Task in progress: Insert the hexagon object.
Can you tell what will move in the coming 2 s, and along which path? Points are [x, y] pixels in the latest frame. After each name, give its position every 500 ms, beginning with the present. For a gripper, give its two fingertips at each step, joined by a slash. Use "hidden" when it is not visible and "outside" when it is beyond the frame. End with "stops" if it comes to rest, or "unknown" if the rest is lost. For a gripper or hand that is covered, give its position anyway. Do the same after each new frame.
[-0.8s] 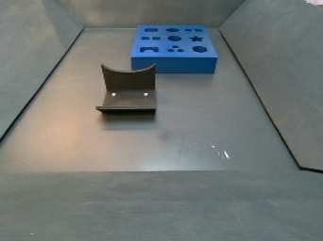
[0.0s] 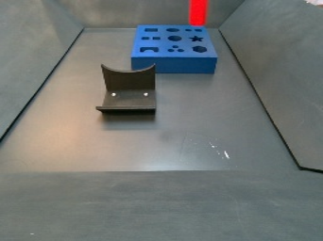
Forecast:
red hexagonal peg: [199, 2] [210, 6] [207, 14] [203, 24] [201, 32]
robot gripper: outside outside outside [193, 7]/[212, 10] [192, 19]/[211, 22]

